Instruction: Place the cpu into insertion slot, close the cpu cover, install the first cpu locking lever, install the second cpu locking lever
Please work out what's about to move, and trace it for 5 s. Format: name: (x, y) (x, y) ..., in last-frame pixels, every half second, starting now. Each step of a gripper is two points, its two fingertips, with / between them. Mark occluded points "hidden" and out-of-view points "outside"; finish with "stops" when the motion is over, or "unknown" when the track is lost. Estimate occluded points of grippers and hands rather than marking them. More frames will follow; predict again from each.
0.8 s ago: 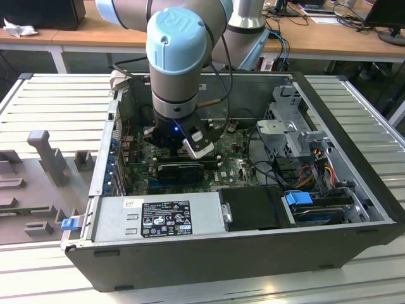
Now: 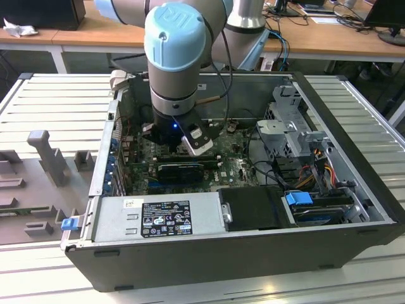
gripper: (173, 150)/(173, 150) (173, 142)/(173, 142) (179, 141)/(179, 141) (188, 137)/(187, 137) (188, 142)/(188, 142) (187, 146)/(187, 146) (180, 150)/(180, 150) (179, 153)/(178, 153) (176, 153)/(175, 153) stops

